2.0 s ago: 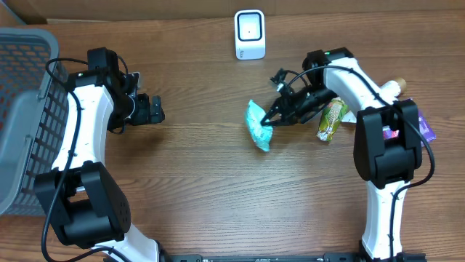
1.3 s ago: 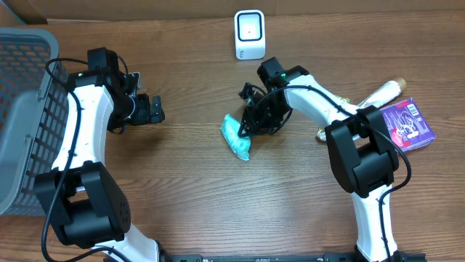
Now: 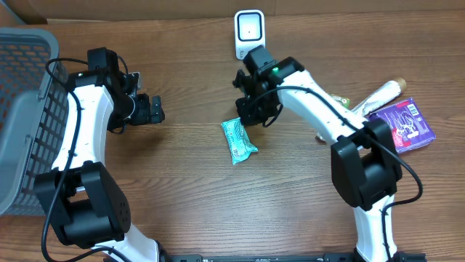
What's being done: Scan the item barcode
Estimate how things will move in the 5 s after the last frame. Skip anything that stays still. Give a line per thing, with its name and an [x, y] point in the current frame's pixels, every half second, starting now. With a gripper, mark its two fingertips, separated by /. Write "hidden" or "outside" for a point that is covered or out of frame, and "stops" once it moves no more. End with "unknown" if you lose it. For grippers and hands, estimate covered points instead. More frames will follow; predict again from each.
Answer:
teal packet: [238, 140] [238, 140] [253, 132] [262, 128] [265, 127] [269, 127] [255, 125] [250, 124] [248, 125] [239, 128] [230, 130]
robot's right gripper: [244, 126]/[244, 126] [239, 136]/[239, 136] [250, 130]/[250, 130] [256, 123]/[275, 120] [281, 124]/[292, 121] [284, 138]/[291, 137] [233, 139]/[242, 135] [249, 121]/[267, 116] [266, 117]/[285, 113] [257, 123]/[272, 121] [247, 137]/[256, 135]

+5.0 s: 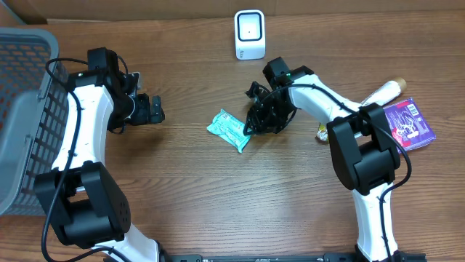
teal packet: [230, 130] [219, 130] [231, 120] [244, 112] [247, 117] [250, 122] [251, 124] [248, 118] [245, 112] [257, 87] [275, 72]
robot's right gripper: [247, 137]/[256, 135] [235, 133]/[244, 132] [244, 132]/[244, 132] [263, 116]/[263, 116] [260, 118]/[269, 111] [263, 121]/[283, 120] [255, 130]/[275, 137] [253, 127]/[267, 134] [259, 123]/[260, 123] [273, 101]/[273, 101] [290, 86]/[290, 86]

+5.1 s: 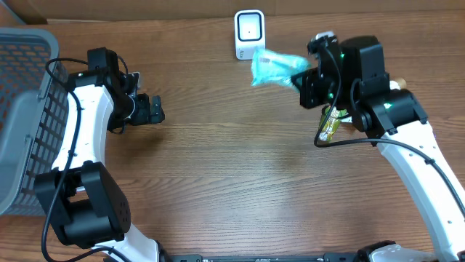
teal packet: [279, 69] [271, 25] [267, 9] [265, 12] [264, 14] [262, 14] [254, 18] [249, 55] [339, 89] [365, 124] [357, 173]
purple package: hidden [403, 127] [403, 127] [403, 127] [403, 127] [403, 127] [403, 127] [403, 127] [403, 127] [408, 129] [411, 134]
robot's right gripper: [295, 81]/[295, 81] outside [278, 9]/[278, 9] [275, 13]/[275, 13] [273, 13]/[273, 13] [271, 13]/[271, 13] [261, 20]/[261, 20] [279, 55]/[279, 55] [359, 103]/[359, 103] [365, 120]/[381, 124] [366, 101]/[389, 107]

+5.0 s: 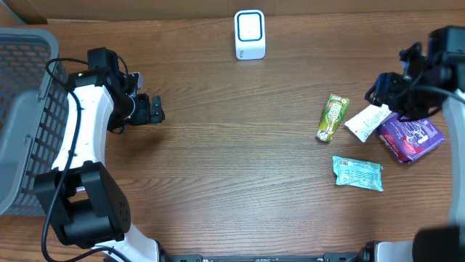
robot's left gripper: [126, 124]/[159, 117] [126, 124]/[159, 117] [126, 124]/[159, 117] [126, 124]/[159, 117] [126, 124]/[159, 117] [126, 124]/[159, 117] [126, 124]/[159, 117] [123, 123]/[158, 117] [97, 95]/[145, 94] [117, 130]/[161, 132] [133, 152]/[173, 156]
robot's right gripper: [366, 101]/[389, 107] [365, 125]/[409, 125] [397, 137]/[454, 140] [363, 128]/[411, 123] [341, 149]/[381, 142] stops

